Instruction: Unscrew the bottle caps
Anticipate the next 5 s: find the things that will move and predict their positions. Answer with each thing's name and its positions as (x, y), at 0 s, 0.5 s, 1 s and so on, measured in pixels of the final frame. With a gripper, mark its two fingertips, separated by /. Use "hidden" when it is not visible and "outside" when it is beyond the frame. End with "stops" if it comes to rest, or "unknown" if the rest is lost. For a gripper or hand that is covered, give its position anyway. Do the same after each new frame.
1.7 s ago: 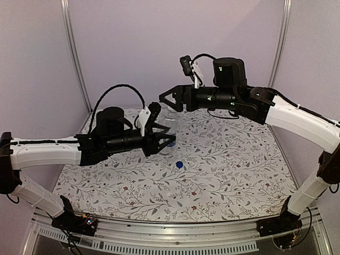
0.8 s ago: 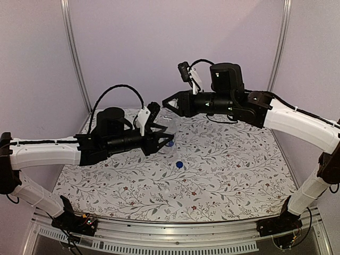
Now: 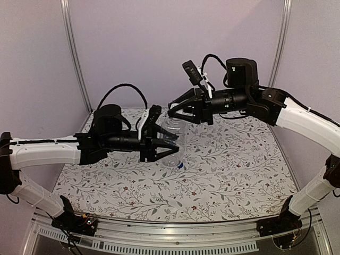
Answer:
clear unlabeled plastic bottle: (174, 140) (174, 139) (173, 137) (170, 131) (168, 128) (166, 127) (166, 127) (166, 128) (167, 132) (171, 143) (171, 147)
white bottle cap: (176, 108) (176, 108) (175, 107) (172, 104) (170, 100) (170, 99) (170, 100) (170, 101) (171, 104) (174, 114) (175, 118)
robot's left gripper: (177, 139)/(178, 150) (179, 144)/(178, 154) (176, 137)/(179, 145) (169, 131)/(175, 138) (166, 128)/(173, 135) (163, 128)/(171, 134) (163, 128)/(171, 134) (163, 128)/(171, 134) (167, 130)/(173, 138) (177, 149)/(173, 160) (177, 149)/(174, 160)
robot's right gripper: (169, 113)/(169, 107) (172, 117)/(170, 108) (172, 109)/(177, 97) (171, 90)/(186, 88) (159, 95)/(175, 93) (160, 99)/(171, 97) (161, 99)/(170, 98) (161, 101)/(168, 100) (163, 104)/(167, 101) (172, 121)/(169, 115) (172, 126)/(168, 114)

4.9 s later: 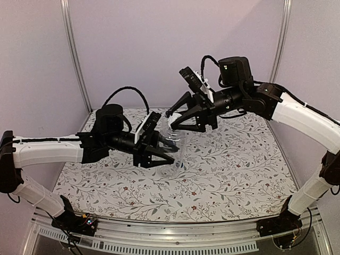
clear unlabeled plastic bottle: (171, 149) (169, 138) (167, 129) (165, 125) (166, 126) (167, 126) (173, 145) (174, 154) (175, 152) (171, 139) (164, 127)
white bottle cap: (175, 120) (173, 111) (172, 103) (171, 100) (171, 100) (171, 100) (178, 116) (180, 125) (180, 124) (173, 113) (161, 101)
robot's left gripper: (177, 150)/(173, 161) (174, 136)/(177, 145) (165, 127)/(173, 134) (162, 124)/(171, 131) (162, 125)/(171, 131) (165, 126)/(173, 133) (180, 142)/(180, 154) (182, 157)/(176, 169) (182, 154)/(179, 165) (174, 138)/(177, 148) (164, 125)/(171, 133)
robot's right gripper: (172, 126)/(168, 115) (173, 111)/(178, 95) (170, 90)/(186, 86) (163, 98)/(175, 95) (161, 101)/(171, 99) (164, 102)/(168, 100) (175, 116)/(174, 110) (178, 131)/(174, 125) (179, 132)/(173, 115) (181, 108)/(185, 93) (164, 96)/(180, 89)

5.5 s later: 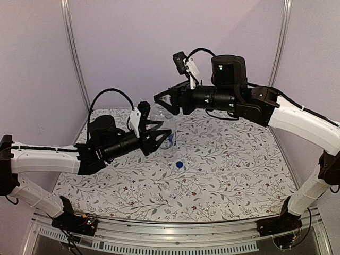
clear unlabeled plastic bottle: (164, 126) (164, 126) (167, 133) (172, 148) (172, 156) (172, 155) (167, 132) (165, 126) stops
white bottle cap: (162, 100) (162, 101) (166, 107) (173, 118) (178, 118) (180, 111) (199, 100) (206, 131) (203, 156) (201, 168) (203, 168)
robot's left gripper: (163, 123)/(170, 131) (163, 124)/(170, 132) (169, 129)/(174, 138) (179, 147)/(177, 160) (179, 156)/(174, 168) (179, 155)/(174, 167) (170, 127)/(174, 137) (165, 123)/(171, 133) stops
robot's right gripper: (155, 98)/(168, 92) (153, 101)/(160, 96) (157, 106)/(161, 101) (169, 124)/(166, 117) (175, 124)/(171, 117) (177, 117)/(173, 110) (192, 96)/(195, 92) (199, 129)/(203, 125) (197, 158)/(202, 155) (196, 168)/(200, 165) (199, 167)/(204, 164)

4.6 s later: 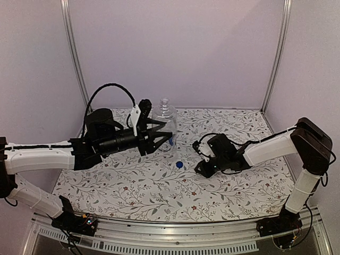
clear unlabeled plastic bottle: (165, 126) (165, 126) (165, 126) (168, 129) (171, 131) (173, 133) (173, 133) (173, 135) (173, 135) (195, 125) (187, 124)
robot's left gripper: (164, 124)/(171, 134) (164, 124)/(171, 134) (164, 124)/(171, 134) (164, 124)/(171, 134) (169, 128)/(176, 139) (173, 131)/(178, 142) (173, 131)/(178, 142) (173, 133)/(178, 144) (172, 131)/(179, 145) (167, 123)/(178, 141) (165, 116)/(184, 131)
robot's right gripper: (197, 169)/(201, 166) (200, 167)/(205, 164) (199, 167)/(206, 163) (197, 160)/(211, 152) (195, 112)/(206, 100) (179, 113)/(187, 101) (172, 119)/(177, 112) (172, 117)/(175, 113) (173, 117)/(176, 112) (195, 106)/(200, 103) (191, 103)/(196, 103)

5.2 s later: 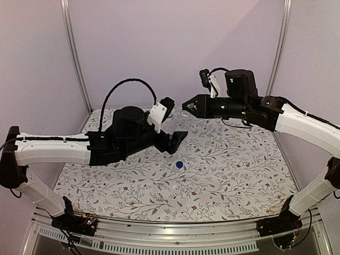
clear unlabeled plastic bottle: (180, 125) (178, 124) (178, 123) (191, 122) (203, 128) (203, 136) (203, 140) stops
robot's left gripper: (166, 118)/(187, 134) (169, 122)/(188, 136) (170, 123)/(185, 135) (163, 117)/(184, 136) (158, 112)/(180, 130) stops
robot's right gripper: (183, 106)/(189, 107) (180, 105)/(185, 106) (179, 104)/(185, 105) (194, 99)/(200, 99) (203, 108)/(209, 107) (201, 120)/(207, 119) (201, 125)/(207, 124) (202, 127)/(208, 125) (202, 127)/(208, 125) (201, 128)/(212, 126) (201, 120)/(222, 116)

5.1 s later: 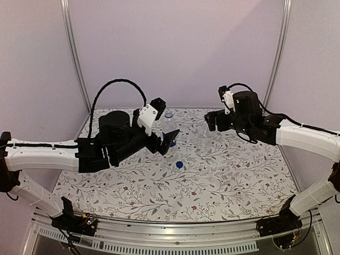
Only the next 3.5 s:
robot's left gripper: (156, 113)/(178, 131) (139, 100)/(160, 109) (106, 92)/(124, 94) (105, 102)/(124, 108) (99, 98)/(118, 104) stops
robot's right gripper: (206, 116)/(227, 112) (233, 102)/(253, 101) (237, 98)/(256, 98) (246, 100)/(266, 99) (245, 103)/(265, 100) stops

